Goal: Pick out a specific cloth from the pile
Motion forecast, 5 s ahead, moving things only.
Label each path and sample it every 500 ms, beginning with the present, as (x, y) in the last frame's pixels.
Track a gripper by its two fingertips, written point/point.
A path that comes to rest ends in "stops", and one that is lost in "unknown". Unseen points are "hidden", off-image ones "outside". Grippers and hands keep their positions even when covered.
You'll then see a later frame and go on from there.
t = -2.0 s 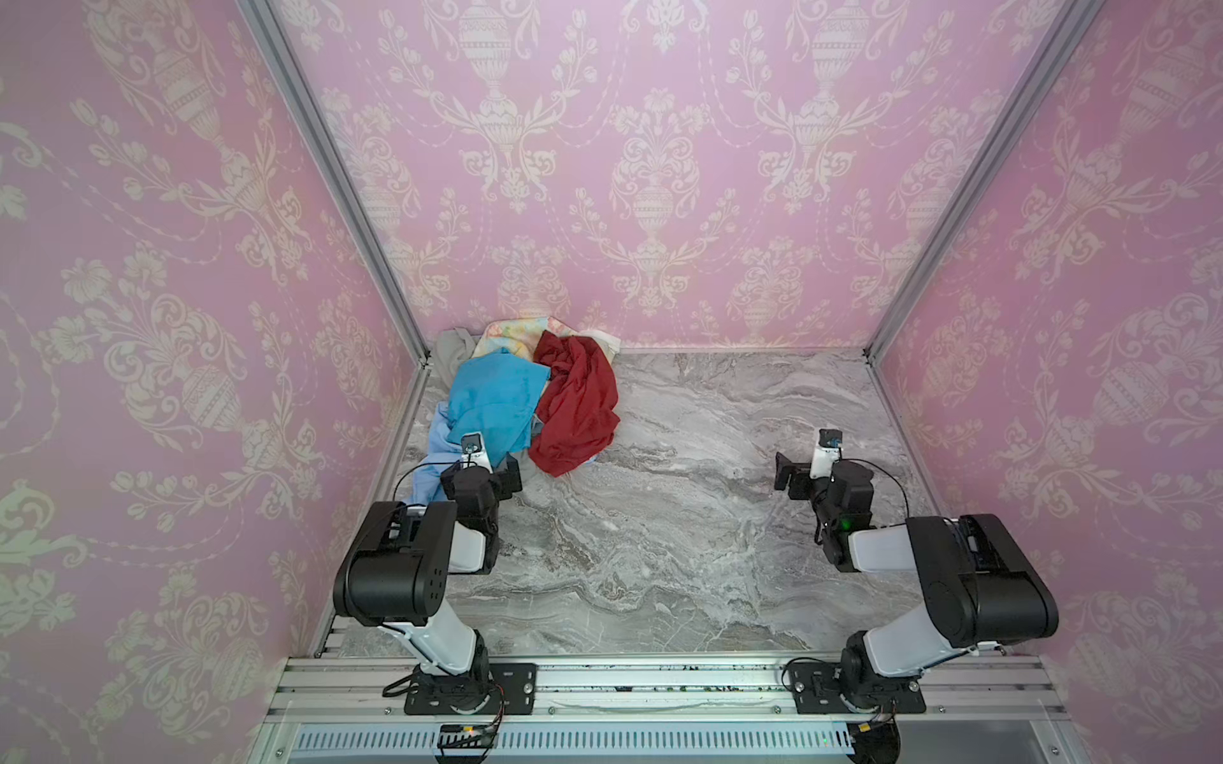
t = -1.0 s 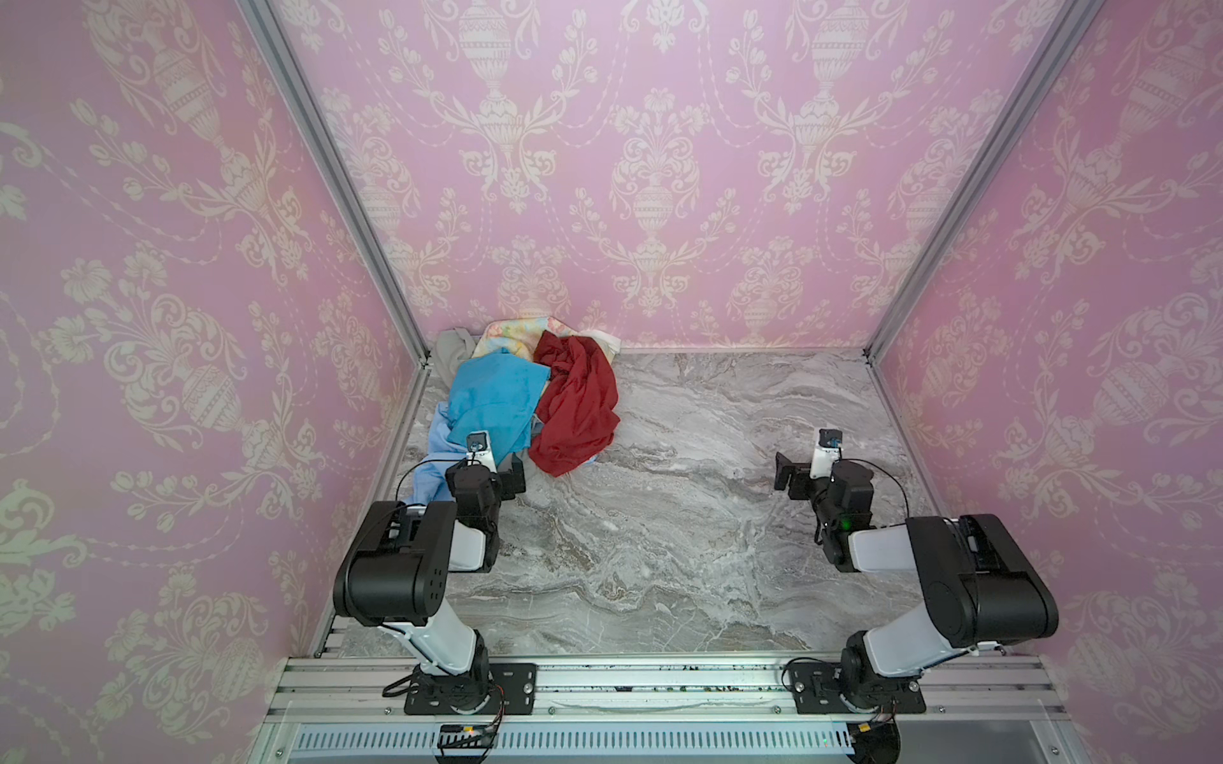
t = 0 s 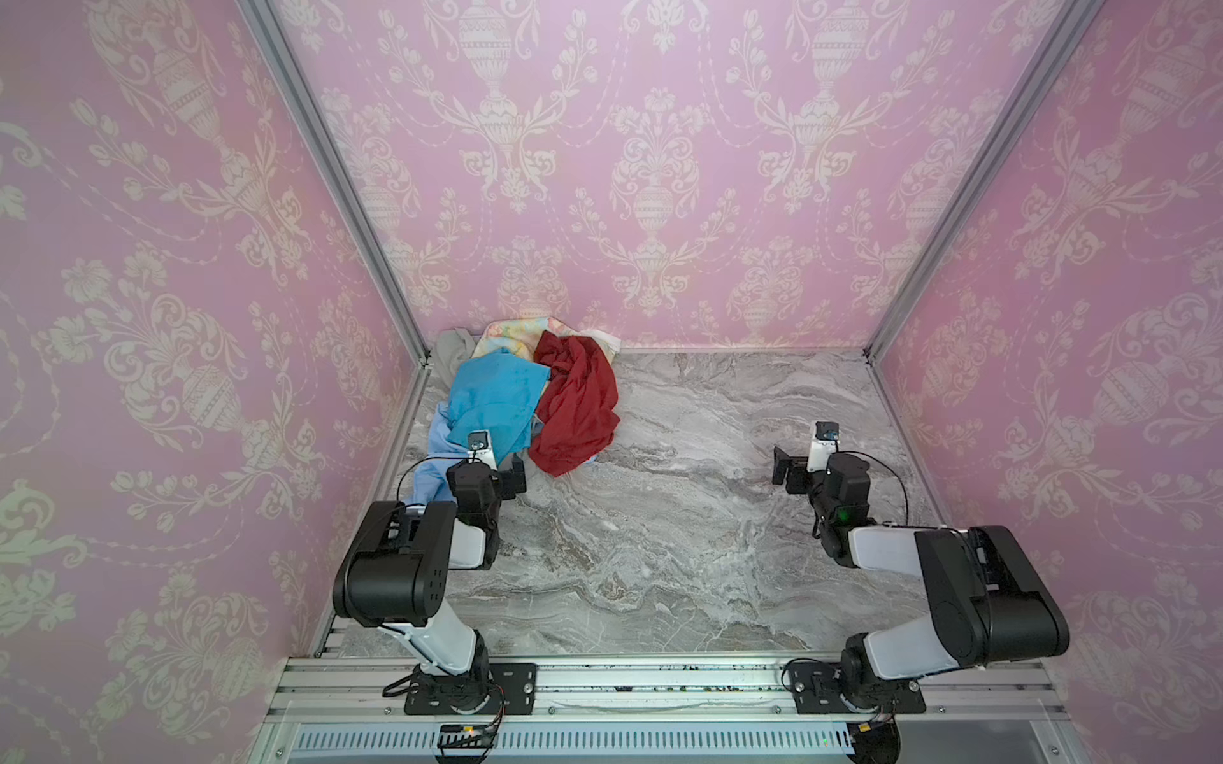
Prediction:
grey cloth: (470, 382) (470, 382) (470, 382) (470, 382) (470, 382) (470, 382) (470, 382) (476, 382) (496, 382) (503, 374) (503, 361)
teal cloth: (495, 399) (495, 399) (495, 399) (495, 399) (495, 399) (495, 399) (495, 399) (496, 384) (494, 370) stops
robot's left gripper: (468, 462)/(515, 457) (454, 445)/(502, 436) (461, 446)/(502, 433) (479, 482)/(511, 471) (496, 486)/(527, 476) (502, 478)/(533, 468) (515, 468)/(522, 466) (515, 427)/(517, 427) (508, 369)/(510, 368) (496, 310)/(499, 309) (497, 262)/(499, 260)
robot's right gripper: (776, 449)/(822, 450) (768, 434)/(816, 431) (694, 433)/(738, 416) (648, 454)/(684, 428) (645, 456)/(681, 429) (646, 458)/(682, 430) (647, 457)/(684, 429) (648, 453)/(686, 427) (636, 429)/(675, 405) (630, 427)/(668, 403) (595, 417)/(631, 390)

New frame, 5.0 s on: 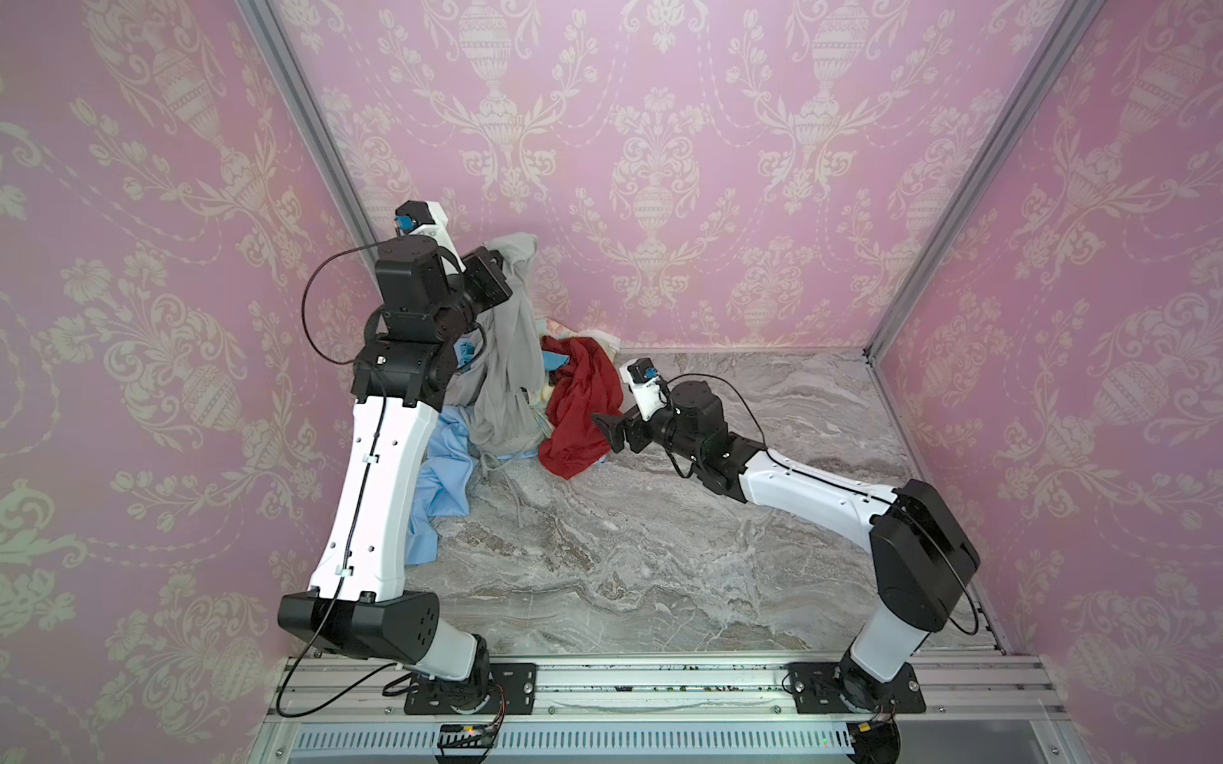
grey cloth: (503, 359) (520, 344) (533, 350) (516, 372) (535, 351) (554, 343) (579, 310) (590, 304) (611, 302) (650, 314) (707, 332)
teal cloth: (493, 361) (489, 376) (487, 390) (485, 390) (488, 392) (489, 394) (491, 397) stops
robot's left gripper: (497, 258)/(499, 257) (526, 209)/(528, 208) (544, 228)/(547, 227) (467, 291)/(469, 289) (478, 348)/(480, 347) (534, 357)/(556, 354) (546, 388)/(581, 398) (542, 357)/(579, 367) (542, 327)/(544, 327) (560, 288)/(561, 288) (668, 280)/(670, 281)
robot's right gripper: (592, 416)/(627, 389) (537, 411)/(571, 380) (506, 399)/(525, 384) (520, 378)/(522, 377) (543, 277)/(544, 277) (557, 263)/(559, 263) (580, 235)/(582, 235) (587, 235)/(589, 234) (626, 250)/(627, 250) (663, 274)/(664, 273) (744, 274)/(746, 274)

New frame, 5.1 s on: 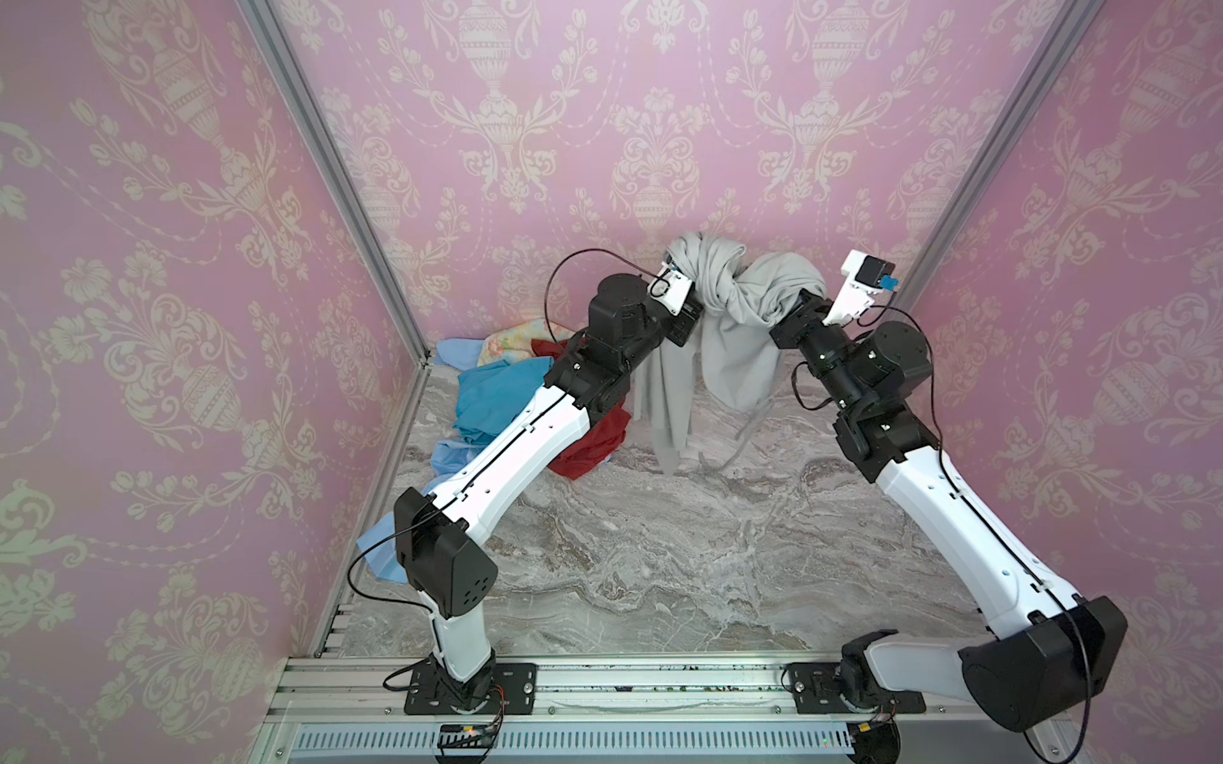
grey cloth: (722, 336) (799, 372) (831, 382) (829, 392) (836, 393) (832, 398) (826, 410) (820, 429) (819, 430) (813, 437) (799, 467)
robot's left gripper: (694, 277)/(696, 278) (781, 323)/(783, 324) (788, 370)/(789, 371) (782, 417)/(783, 418) (775, 444)/(776, 445) (777, 402)/(778, 403) (804, 377)/(805, 378) (771, 431)/(793, 440) (767, 414)/(797, 431) (738, 416)/(766, 432) (717, 433)/(744, 446)
robot's right gripper: (776, 277)/(777, 277) (854, 306)/(855, 307) (878, 326)/(879, 327) (874, 340)/(875, 341) (890, 336)/(891, 337) (889, 338)/(890, 340) (878, 356)/(879, 357) (853, 398)/(854, 399) (863, 395)/(864, 396) (847, 377)/(848, 378) (824, 430)/(853, 451)

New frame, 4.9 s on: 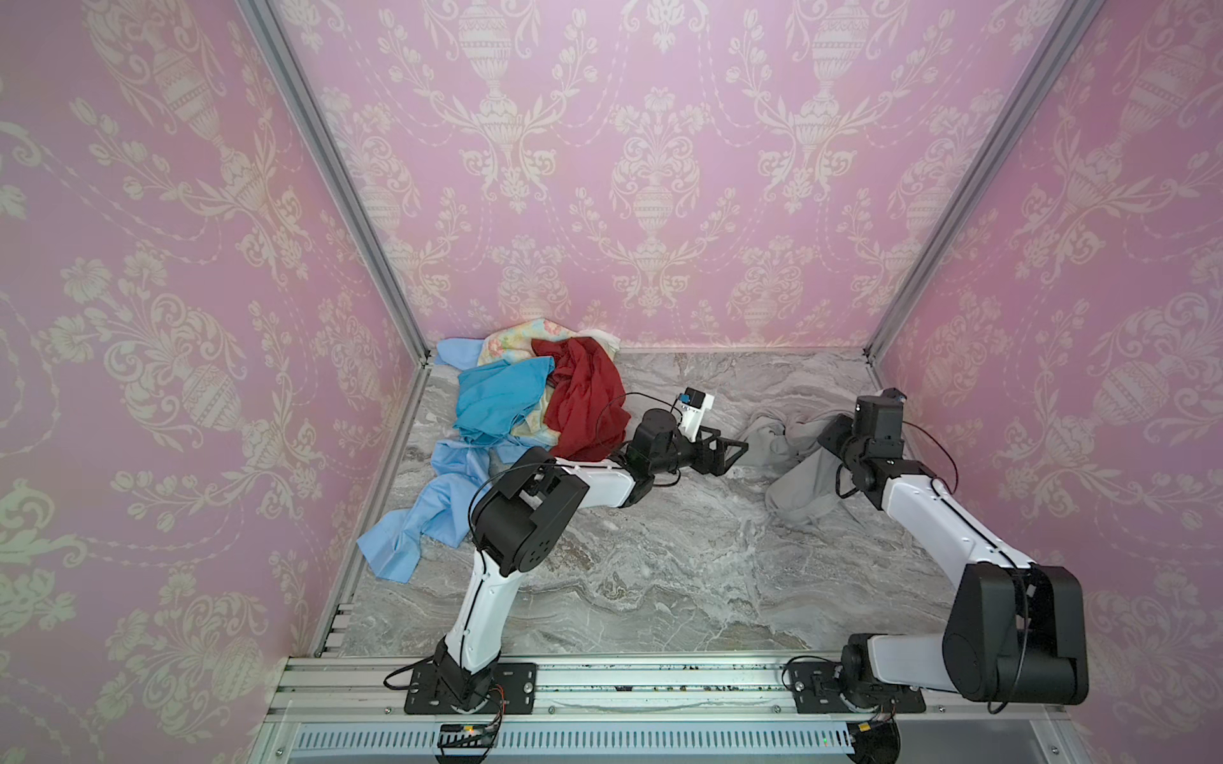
grey cloth: (799, 466) (799, 468) (795, 472) (802, 433) (809, 414) stops
robot's left gripper: (719, 434)/(746, 447) (707, 432)/(735, 445) (686, 452)/(716, 464) (669, 438)/(700, 449) (656, 438)/(690, 450) (595, 399)/(642, 407) (437, 426)/(490, 410) (448, 467)/(496, 457) (454, 463)/(501, 454) stops
robot's right gripper: (832, 426)/(843, 434) (806, 427)/(850, 452) (778, 448)/(821, 468) (785, 418)/(826, 436) (798, 395)/(838, 413) (814, 366)/(860, 384) (784, 443)/(831, 451) (791, 453)/(840, 459) (786, 455)/(834, 459) (785, 451)/(832, 455) (779, 452)/(825, 454)

